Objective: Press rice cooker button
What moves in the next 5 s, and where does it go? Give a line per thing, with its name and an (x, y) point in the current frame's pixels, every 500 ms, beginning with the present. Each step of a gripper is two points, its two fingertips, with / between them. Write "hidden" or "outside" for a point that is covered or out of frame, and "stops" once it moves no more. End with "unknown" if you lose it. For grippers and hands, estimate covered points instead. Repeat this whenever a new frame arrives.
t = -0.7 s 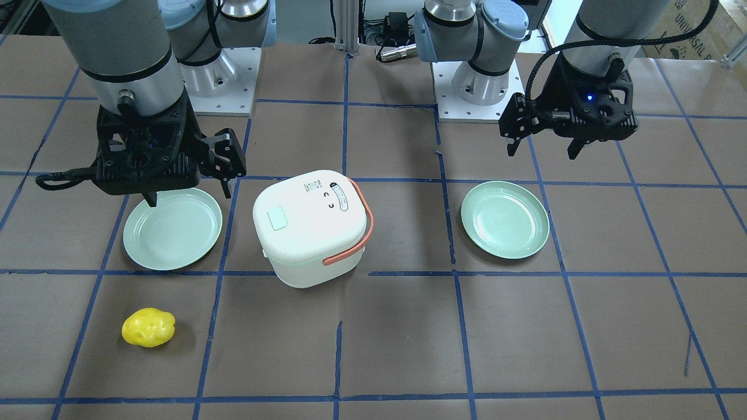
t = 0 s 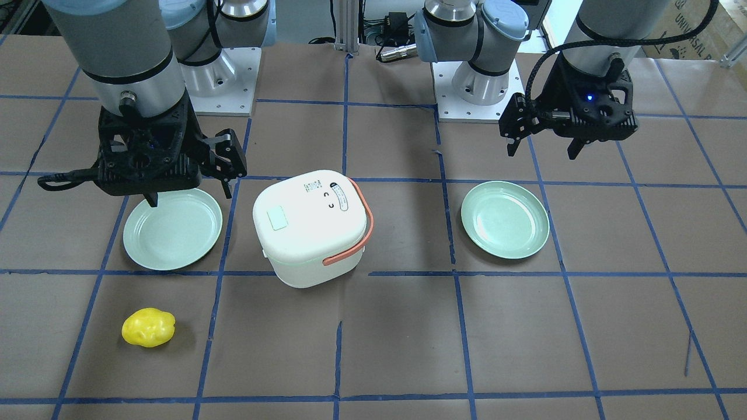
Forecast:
white rice cooker lid: (309, 210) (309, 210) (309, 210) (309, 210) (309, 210) (309, 210) (309, 210) (309, 210) (309, 210) (313, 207) (328, 192)
robot's right gripper: (226, 194)/(158, 201) (226, 194)/(159, 201) (228, 193)/(161, 200) (257, 185)/(193, 194) (262, 190)/(245, 192) (264, 206)/(264, 206) (274, 214)/(274, 214) (274, 217)/(274, 217) (274, 218)/(274, 218) (274, 219)/(274, 219) (270, 212)/(251, 215)

